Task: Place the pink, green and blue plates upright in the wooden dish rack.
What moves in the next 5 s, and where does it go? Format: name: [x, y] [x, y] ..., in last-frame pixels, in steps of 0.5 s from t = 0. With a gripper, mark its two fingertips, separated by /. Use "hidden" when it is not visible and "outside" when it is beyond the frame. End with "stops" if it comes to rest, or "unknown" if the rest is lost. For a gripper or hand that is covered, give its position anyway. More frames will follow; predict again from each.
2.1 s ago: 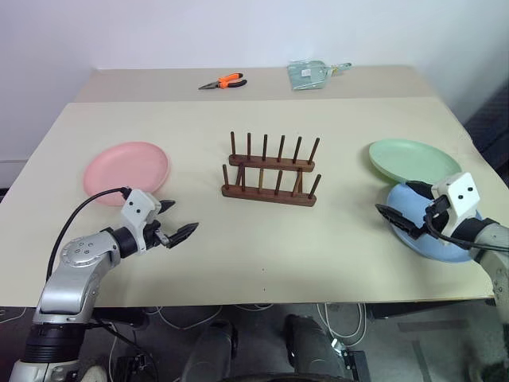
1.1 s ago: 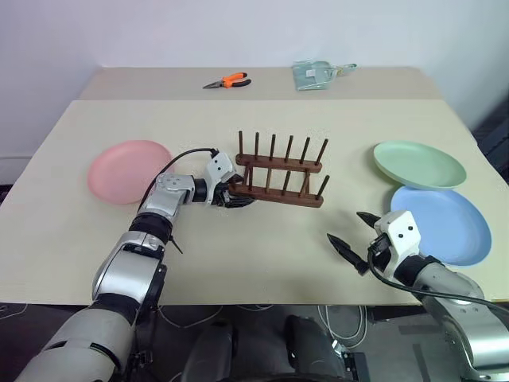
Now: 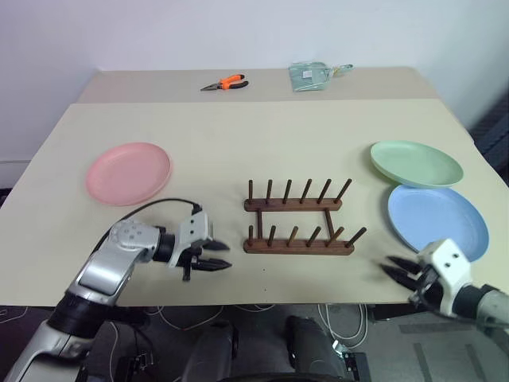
wooden dish rack: [299, 220] [298, 205] [293, 185] [289, 172] stops
pink plate: [130, 172] [130, 172] [130, 172] [130, 172] [134, 169] [208, 84] [280, 84] [314, 69] [344, 103] [342, 132] [343, 138]
green plate: [419, 166] [419, 166] [419, 166] [419, 166] [419, 166] [419, 166] [419, 166] [419, 166] [419, 166] [420, 164] [423, 156]
left gripper: [231, 248]/[232, 265] [271, 246]/[274, 253] [194, 185]/[195, 197] [99, 129]/[97, 148] [121, 181]/[122, 189] [166, 95]/[169, 102] [231, 84]/[227, 88] [204, 72]/[203, 82] [232, 179]/[247, 203] [251, 187]/[266, 213] [255, 193]/[270, 219]
right gripper: [387, 256]/[379, 265] [331, 234]/[326, 238] [320, 215]/[308, 229] [310, 203]/[289, 231] [299, 199]/[279, 228] [292, 143]/[272, 187] [280, 137]/[277, 133] [306, 115]/[303, 120] [341, 126]/[337, 128] [348, 143]/[344, 145] [382, 156]/[379, 160]

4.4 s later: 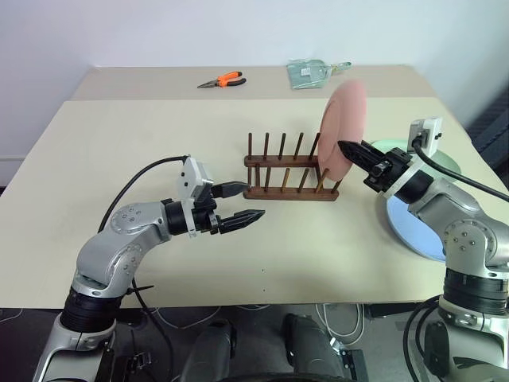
pink plate: [342, 131] [343, 137] [343, 143] stops
green plate: [419, 166] [422, 157] [426, 149] [429, 78] [380, 47] [349, 88] [317, 128] [305, 145] stops
blue plate: [439, 224] [439, 224] [439, 224] [439, 224] [439, 224] [439, 224] [439, 224] [441, 216] [447, 198] [334, 117] [264, 95]
left gripper: [251, 186]/[266, 212] [254, 192]/[269, 218] [258, 197]/[273, 224] [244, 196]/[258, 220] [229, 193]/[244, 216] [236, 195]/[251, 219] [244, 197]/[257, 222] [260, 205]/[271, 233] [275, 212]/[284, 244] [229, 196]/[243, 221] [202, 188]/[219, 209]
right gripper: [341, 141]/[337, 142] [375, 153]/[372, 157] [409, 166]/[407, 171] [434, 89]/[429, 91] [419, 39]/[407, 41] [433, 76]/[408, 85] [448, 113]/[409, 129] [425, 189]/[395, 206] [417, 199]/[410, 202] [327, 99]/[321, 101] [268, 65]/[262, 66]

